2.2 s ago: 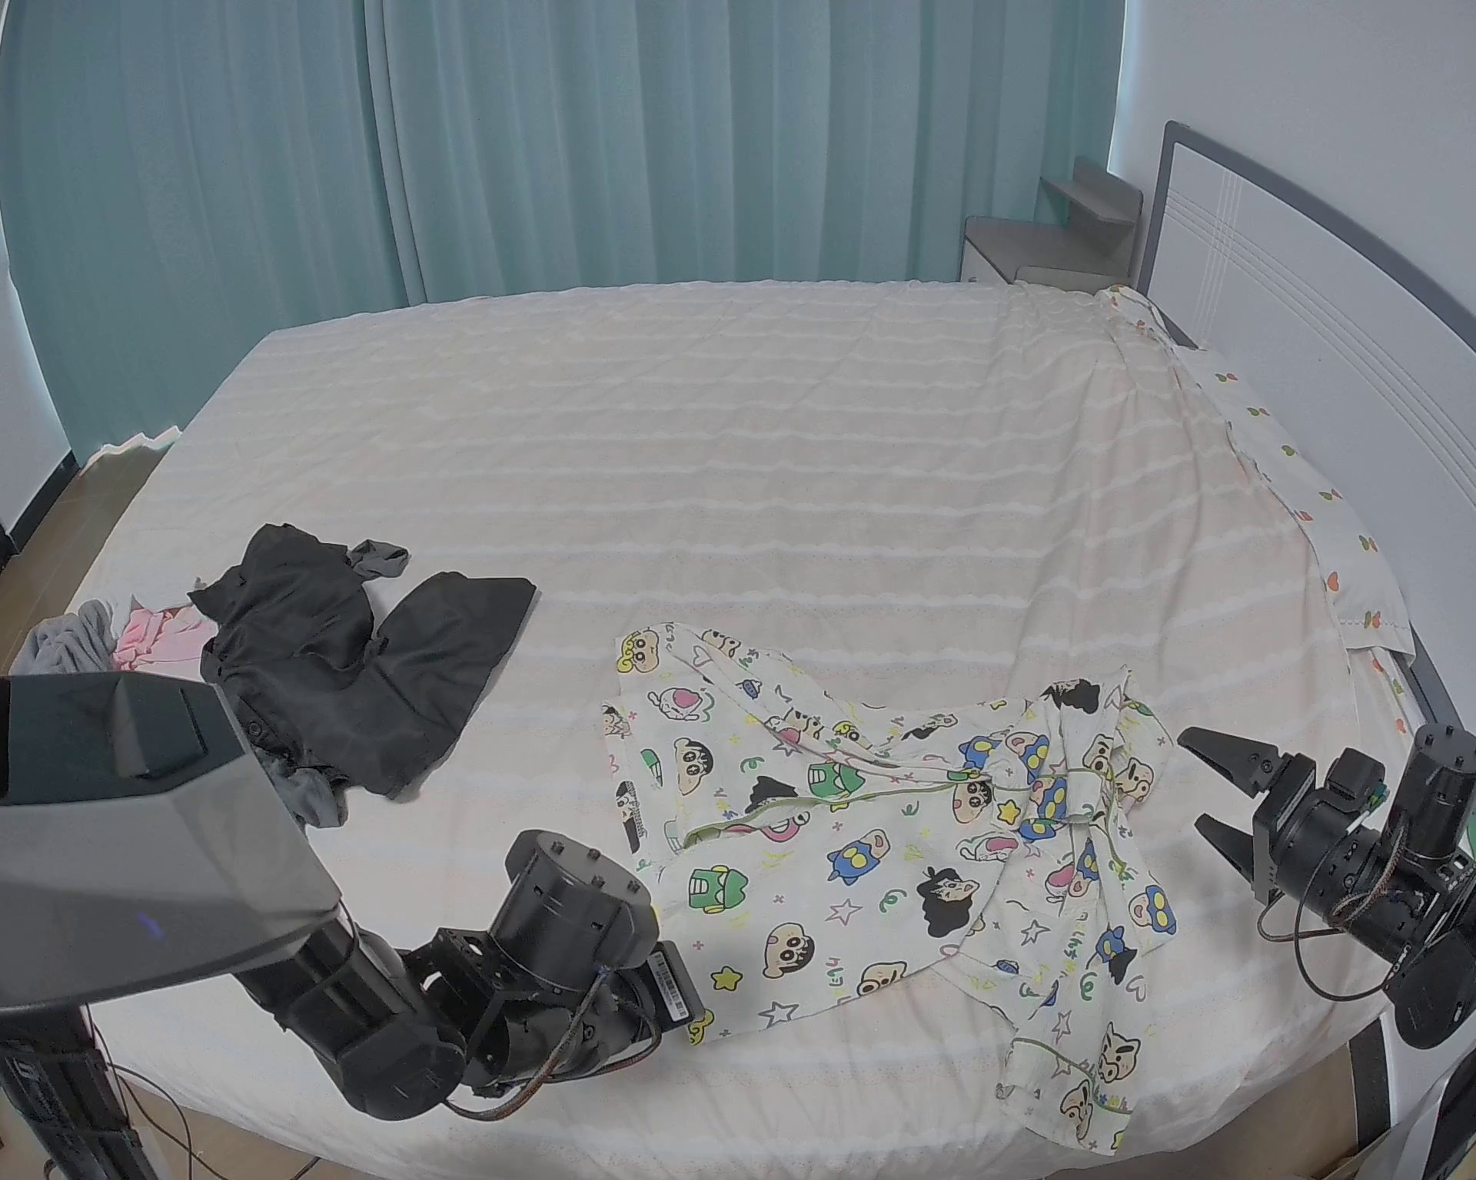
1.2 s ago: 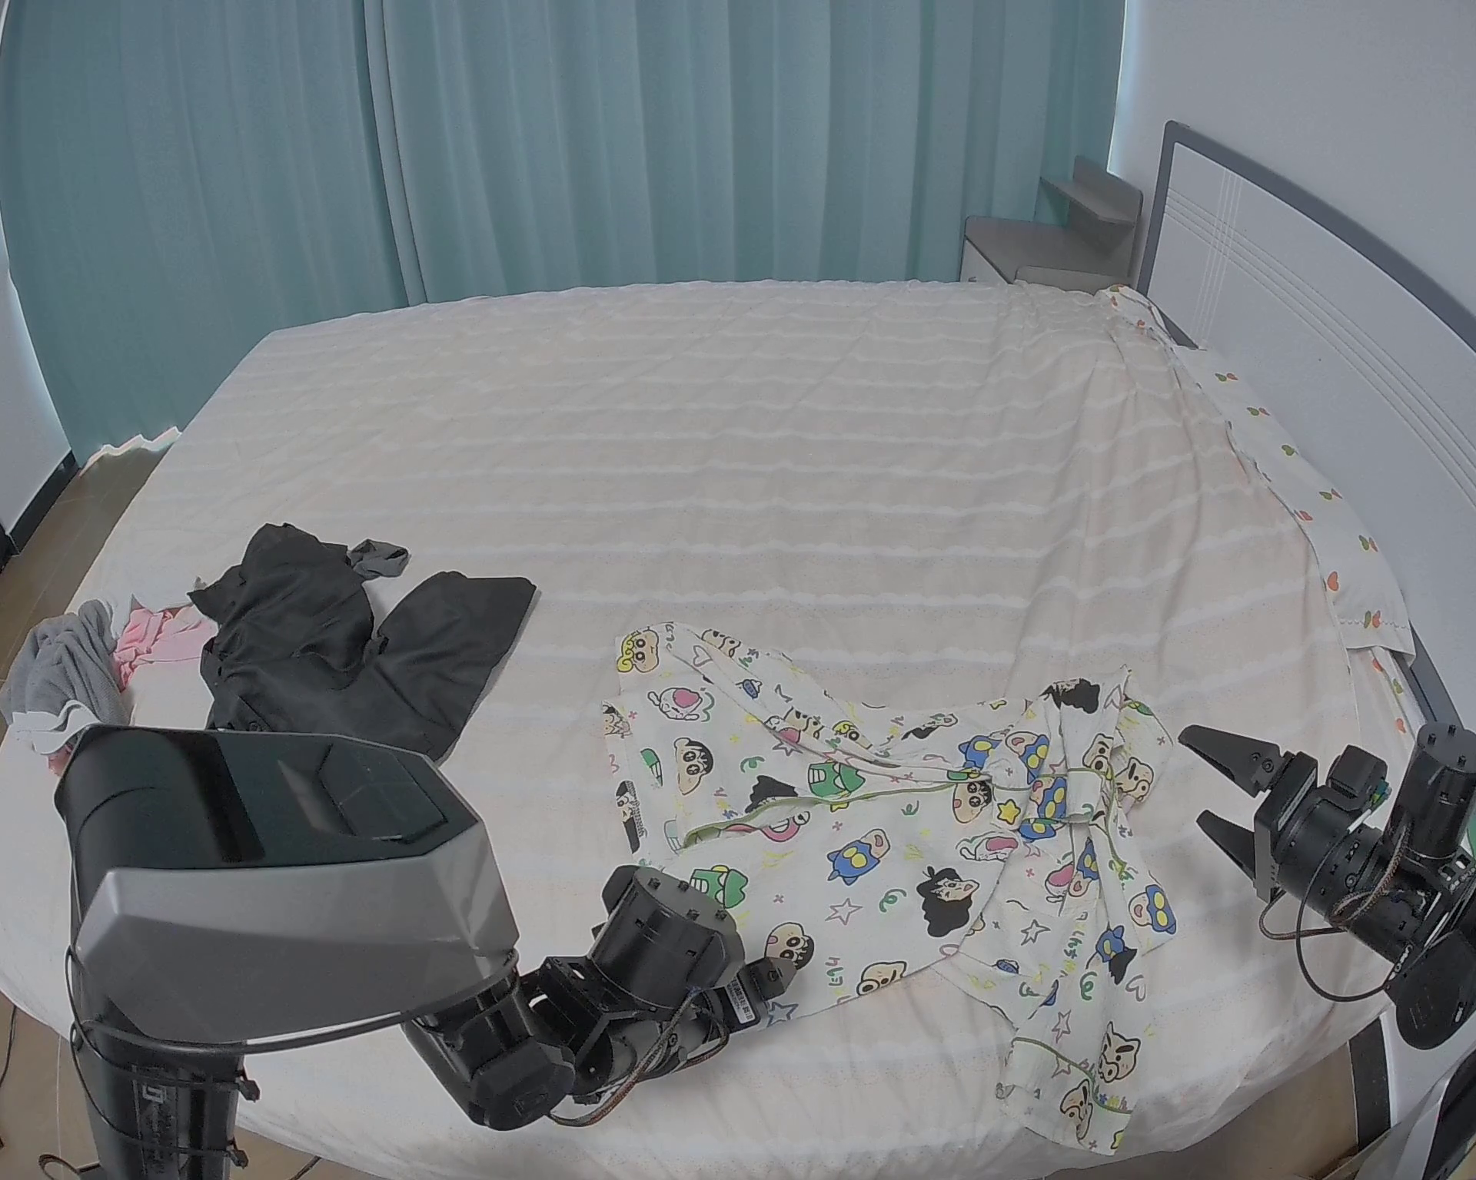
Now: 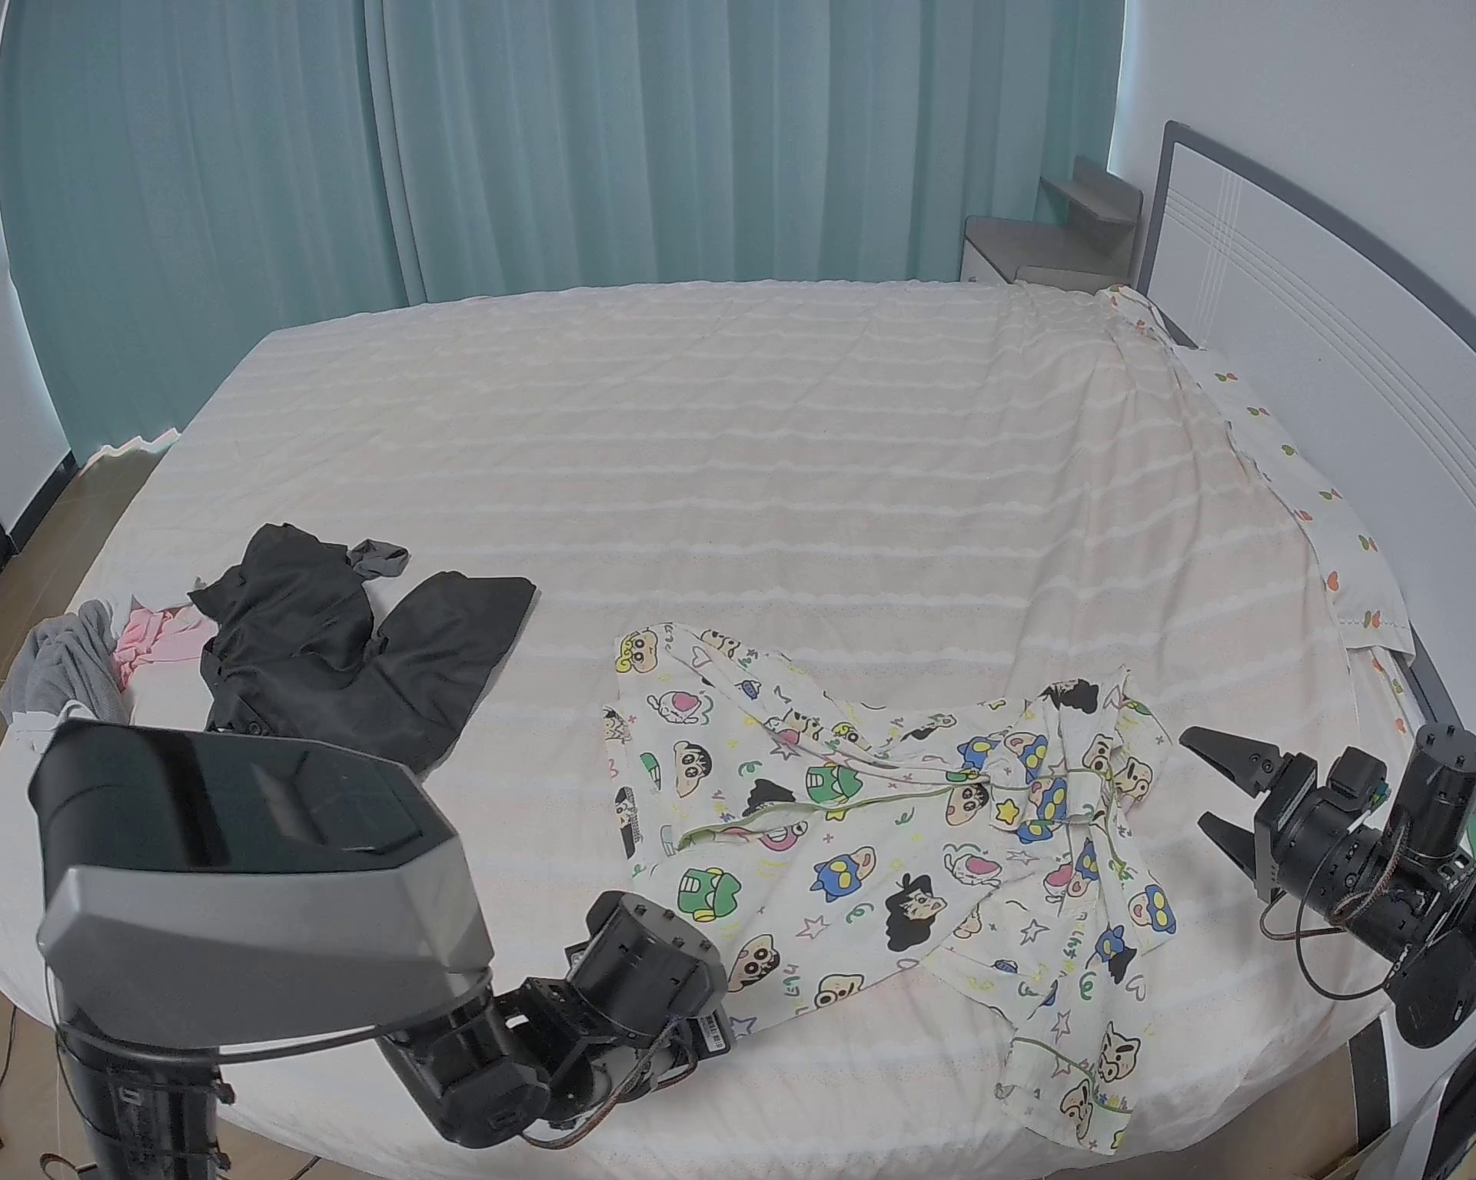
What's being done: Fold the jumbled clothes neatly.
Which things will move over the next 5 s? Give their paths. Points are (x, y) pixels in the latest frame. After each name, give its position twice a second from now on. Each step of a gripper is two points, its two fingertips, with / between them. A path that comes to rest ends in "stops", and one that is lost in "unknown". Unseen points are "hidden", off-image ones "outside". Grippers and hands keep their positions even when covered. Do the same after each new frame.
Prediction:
white cartoon-print pajama shirt: (888, 860) (864, 882) (839, 903) stops
robot's left gripper: (690, 1011)/(695, 1009) (595, 1074)/(601, 1073) (546, 1124)/(552, 1123) (485, 1114)/(600, 1083) (451, 1010)/(497, 918) (445, 1004)/(474, 909) (455, 1054)/(492, 964) stops
robot's right gripper: (1190, 726)/(1206, 807) (1188, 731)/(1205, 810) (1187, 742)/(1211, 817) (1155, 755)/(1179, 828) (1049, 750)/(1103, 810) (1026, 762)/(1098, 801) (995, 817)/(1073, 845) (971, 827)/(1055, 848) (1024, 832)/(1035, 834) (1075, 794)/(1079, 796) (1067, 746)/(1135, 777)

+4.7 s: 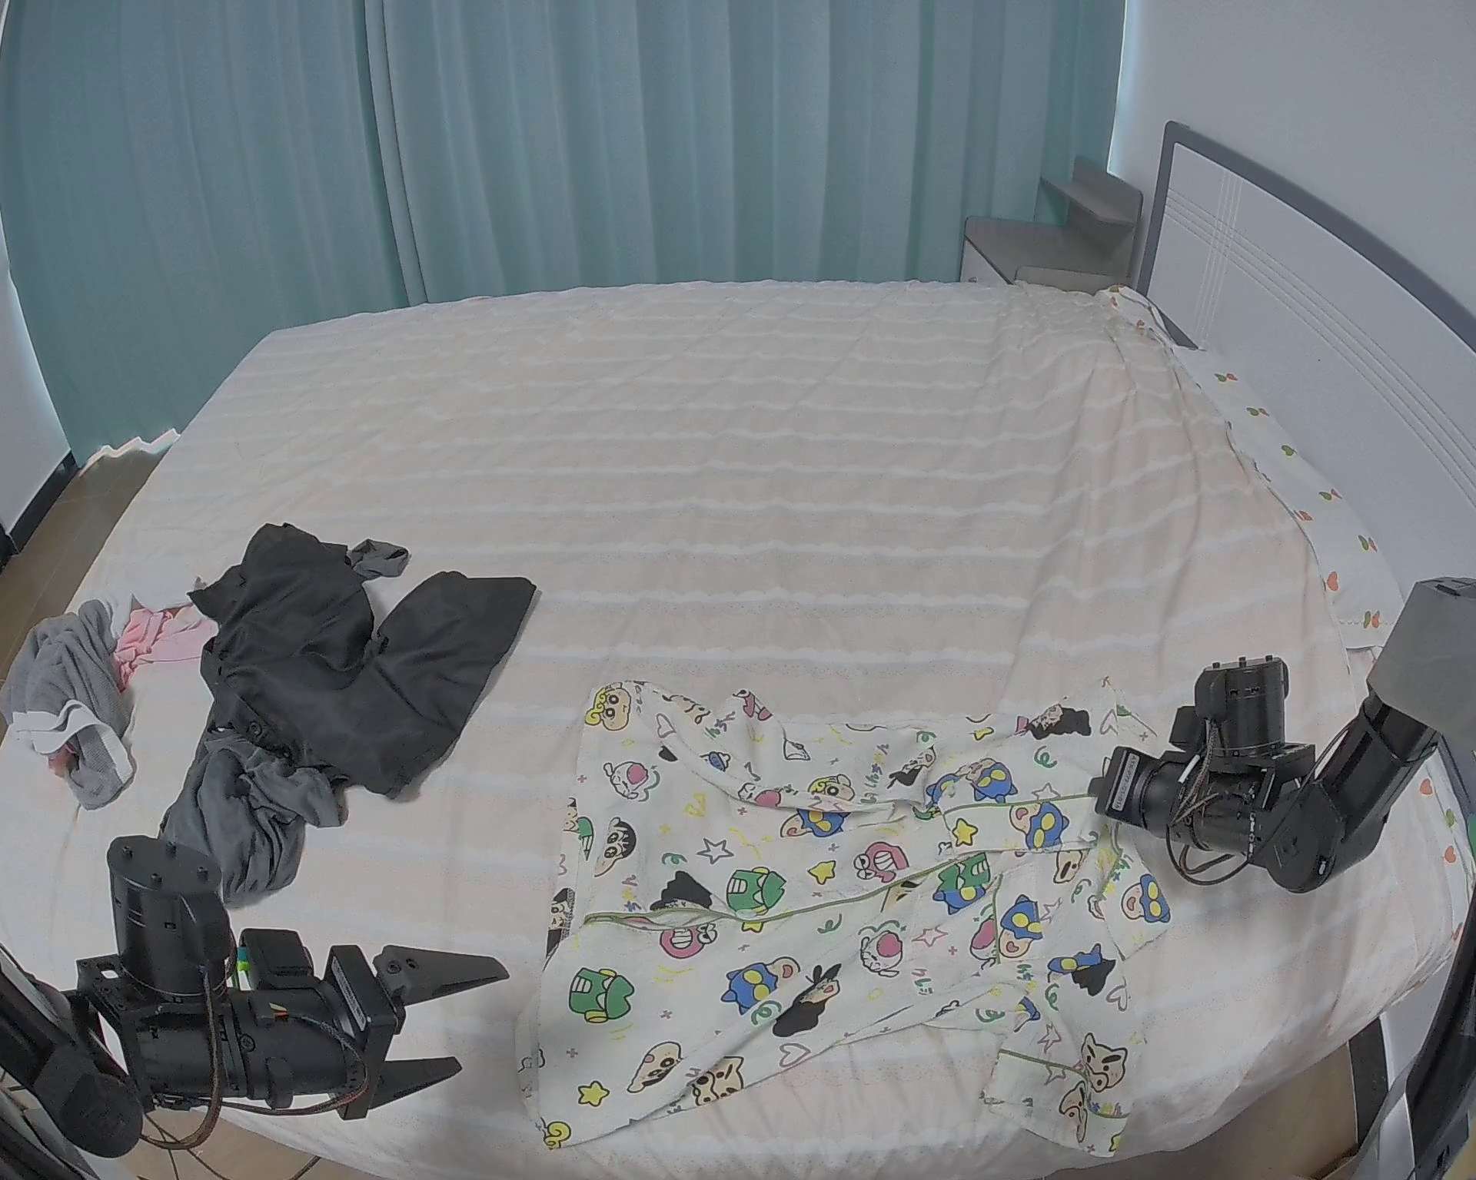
white cartoon-print pajama shirt: (842, 897) (842, 899) (842, 899) (843, 900) (843, 900) (842, 897) (844, 893) (859, 866) stops
robot's right gripper: (1091, 775)/(1096, 777) (1071, 729)/(1145, 768) (991, 791)/(1073, 819) (1024, 828)/(1097, 862) (1035, 852)/(1108, 882) (1031, 827)/(1062, 840) (1057, 770)/(1060, 772) (1063, 543)/(1066, 546) (1074, 427)/(1077, 429) (1060, 464)/(1120, 515) (1107, 587)/(1165, 635)

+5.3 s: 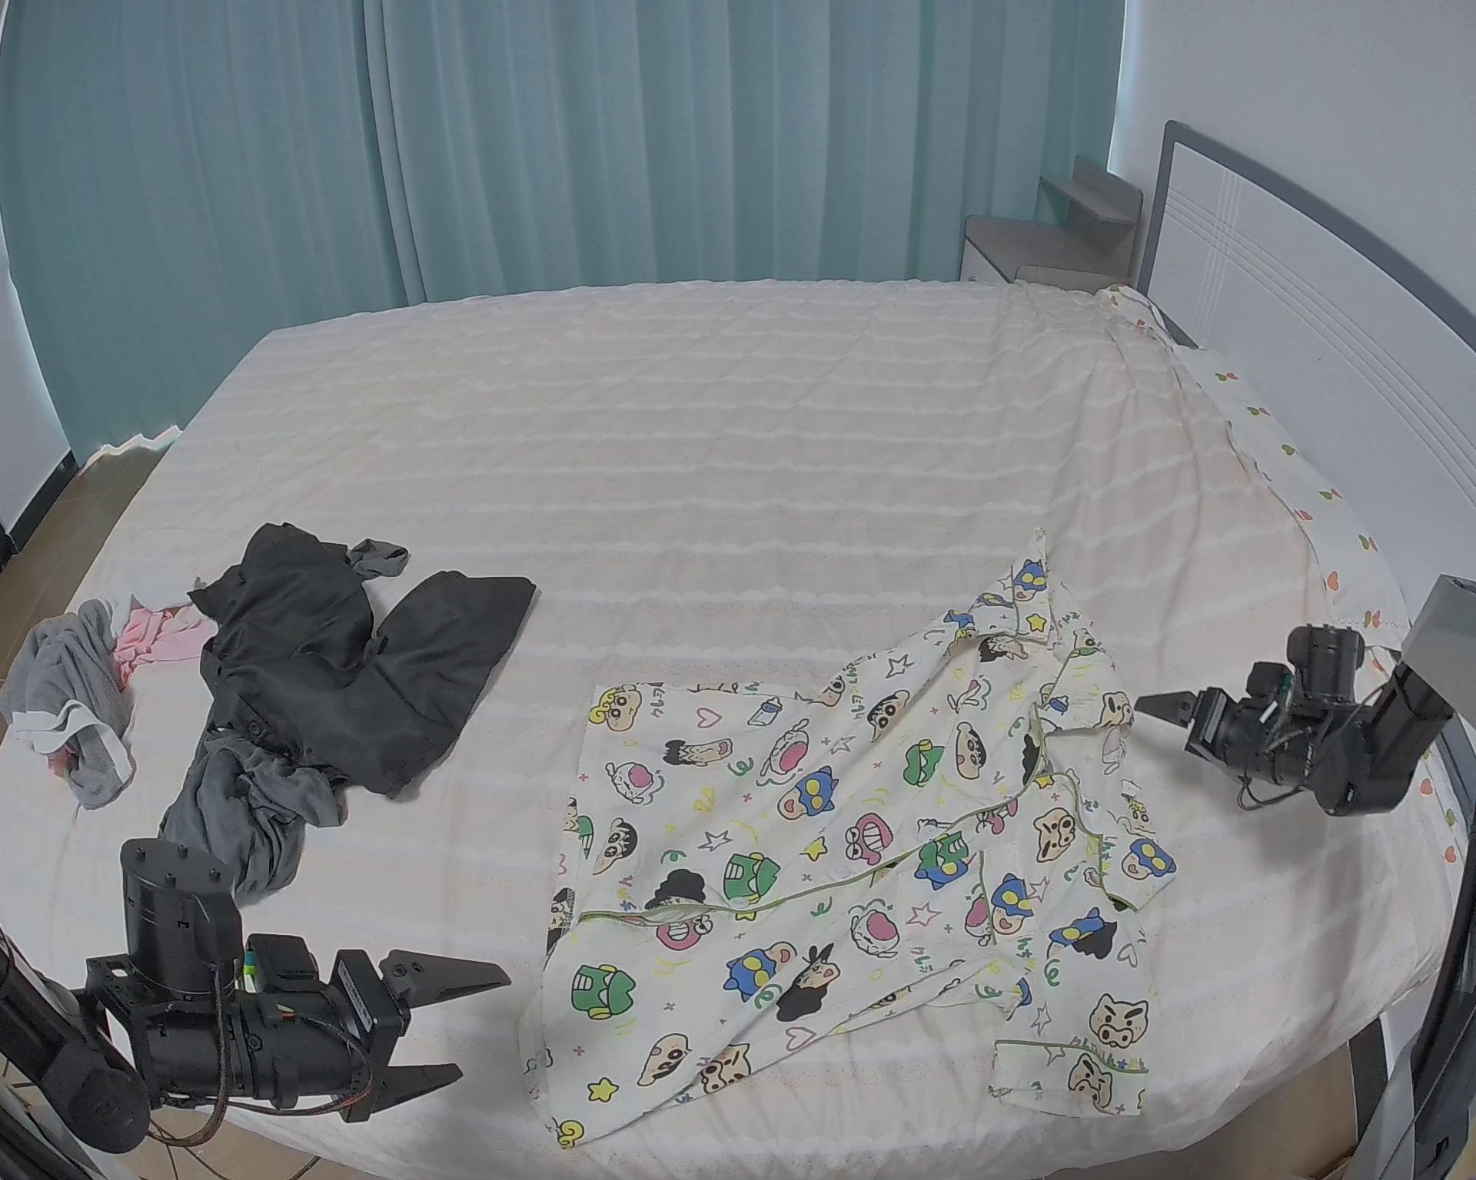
white cartoon-print pajama shirt: (863, 860) (863, 860) (863, 860) (863, 860) (863, 860) (863, 860) (863, 860) (872, 857) (883, 854) (895, 851) (897, 850)
robot's left gripper: (457, 1069)/(499, 979) (461, 1072)/(502, 982) (465, 1076)/(506, 986) (465, 1076)/(507, 986) (465, 1076)/(507, 986) (465, 1076)/(506, 986) (465, 1076)/(506, 986) (465, 1077)/(507, 987) (465, 1076)/(506, 986) (465, 1076)/(506, 985) (449, 1019)/(489, 925)
robot's right gripper: (1139, 693)/(1189, 732) (1145, 730)/(1188, 765) (1093, 736)/(1140, 768) (1085, 746)/(1127, 775) (1133, 769)/(1135, 770) (1188, 750)/(1192, 752) (1083, 747)/(1135, 776) (1083, 762)/(1102, 774) (1134, 749)/(1137, 751) (1201, 762)/(1204, 764) (1196, 755)/(1255, 776)

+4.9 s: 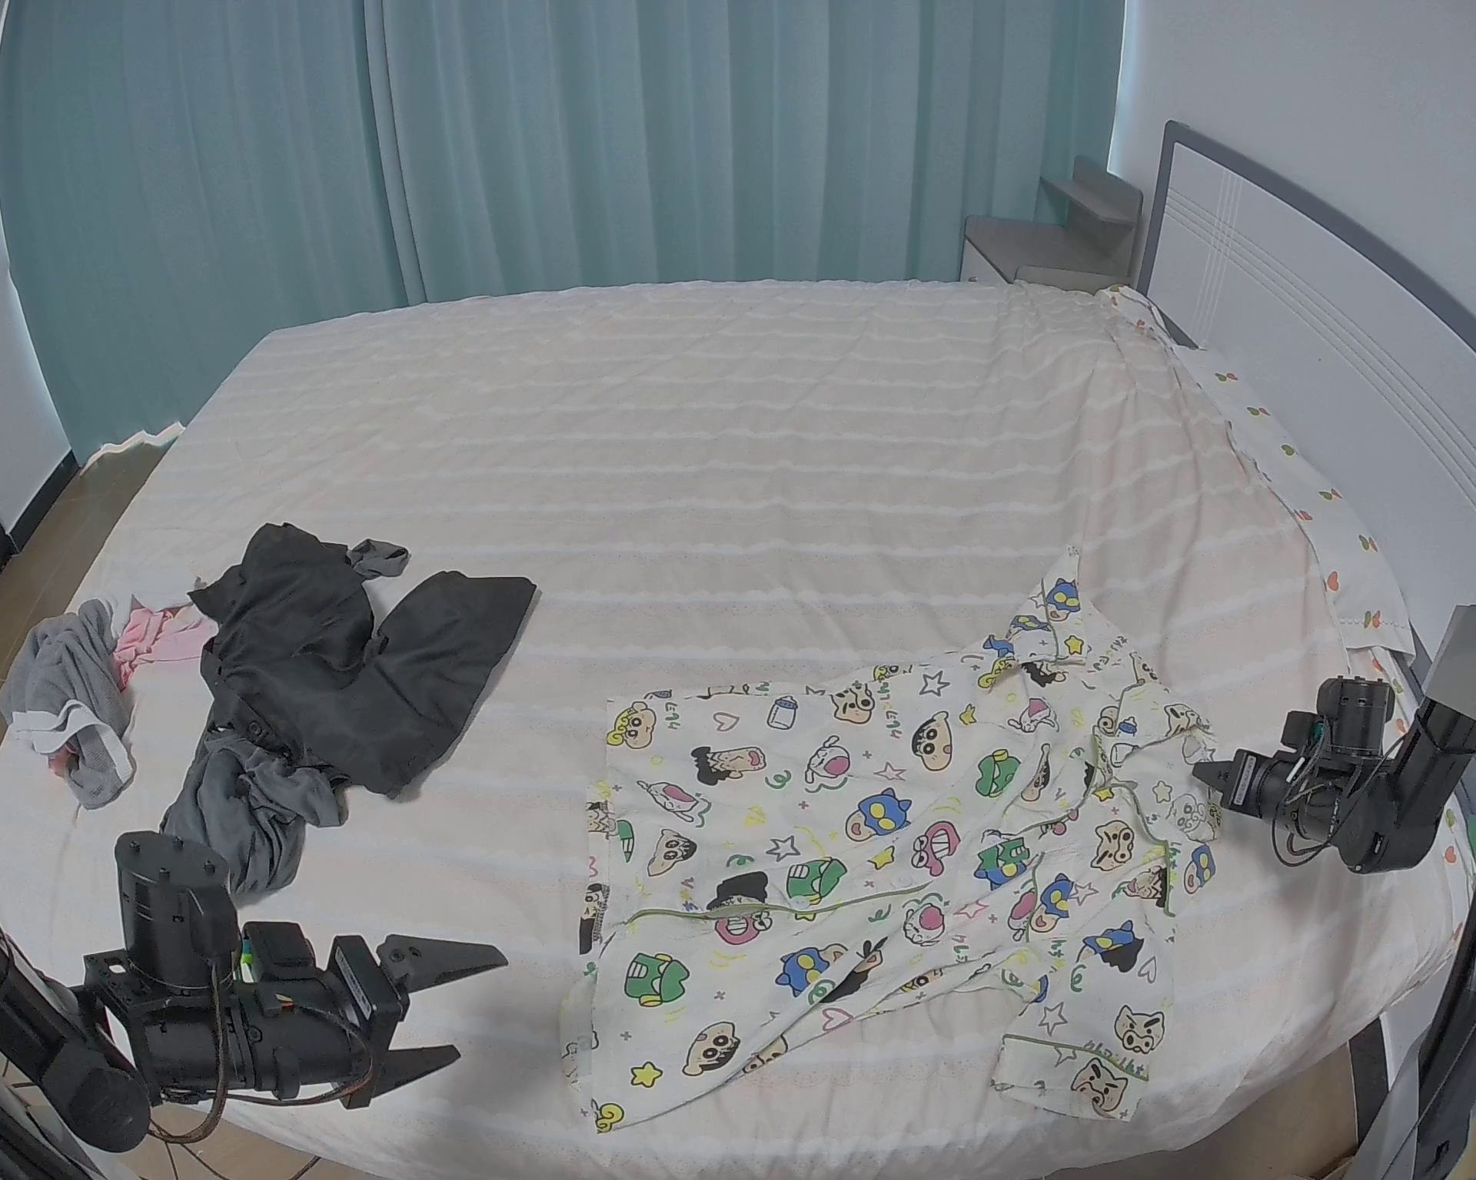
white cartoon-print pajama shirt: (897, 850) (897, 850) (897, 850) (898, 856) (899, 881) (899, 883) (899, 881) (896, 877) (887, 868) (878, 862) (875, 864)
robot's left gripper: (455, 1049)/(495, 958) (482, 861)/(537, 754) (547, 725)/(630, 655) (555, 757)/(639, 692) (570, 748)/(657, 690) (589, 746)/(678, 702) (623, 771)/(703, 735) (635, 743)/(639, 741) (593, 677)/(597, 675) (576, 657)/(579, 655) (516, 710)/(599, 659)
robot's right gripper: (1199, 758)/(1245, 772) (1215, 730)/(1271, 773) (1225, 725)/(1270, 776) (1214, 744)/(1260, 793) stops

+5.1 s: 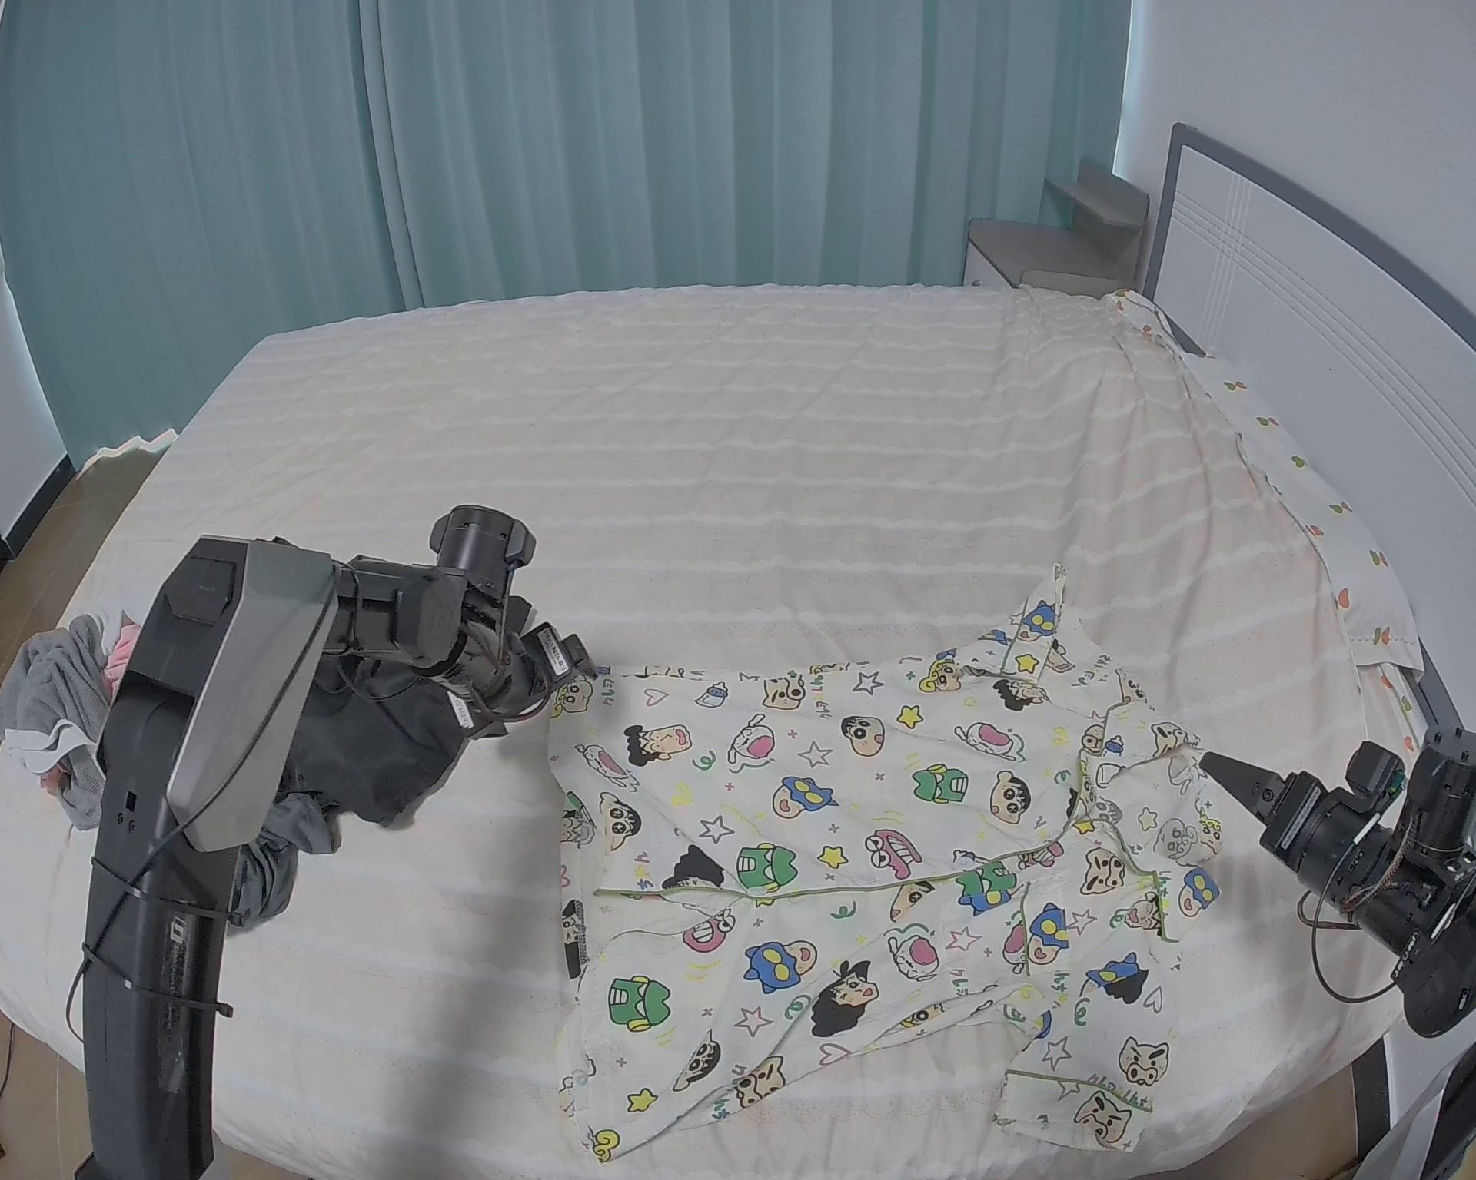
robot's left gripper: (504, 723)/(586, 671) (520, 832)/(614, 778) (599, 887)/(687, 806) (614, 926)/(688, 837) (618, 917)/(688, 829) (636, 893)/(648, 880) (609, 894)/(613, 891) (598, 919)/(670, 862) (606, 897)/(685, 830) (626, 880)/(630, 877) (598, 895)/(602, 892)
robot's right gripper: (1211, 749)/(1258, 793) (1217, 740)/(1263, 785) (1222, 734)/(1267, 780) (1222, 733)/(1267, 779) (1224, 732)/(1268, 778) (1225, 729)/(1269, 775) (1227, 726)/(1271, 773) stops

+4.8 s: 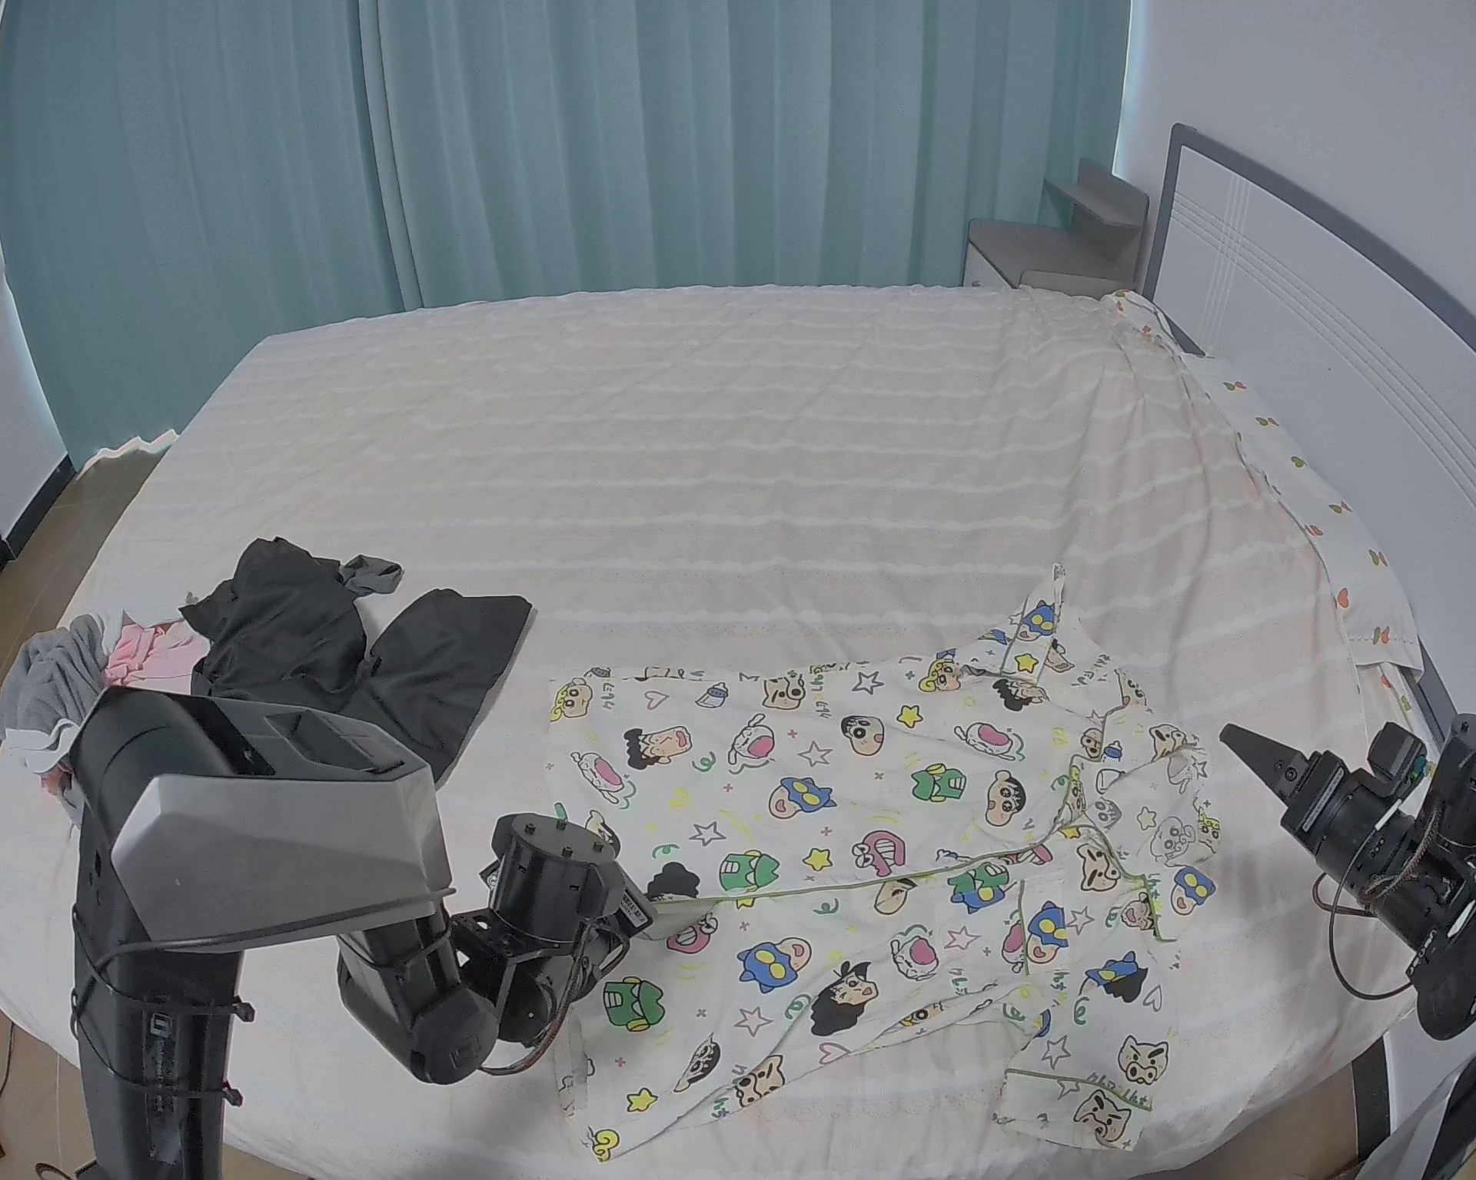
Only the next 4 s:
robot's left gripper: (608, 888)/(612, 885) (589, 904)/(593, 902) (546, 950)/(636, 895) (540, 994)/(636, 949) (602, 983)/(617, 976) (592, 979)/(597, 977) (539, 966)/(543, 964) (502, 934)/(506, 932) (480, 934)/(520, 913)

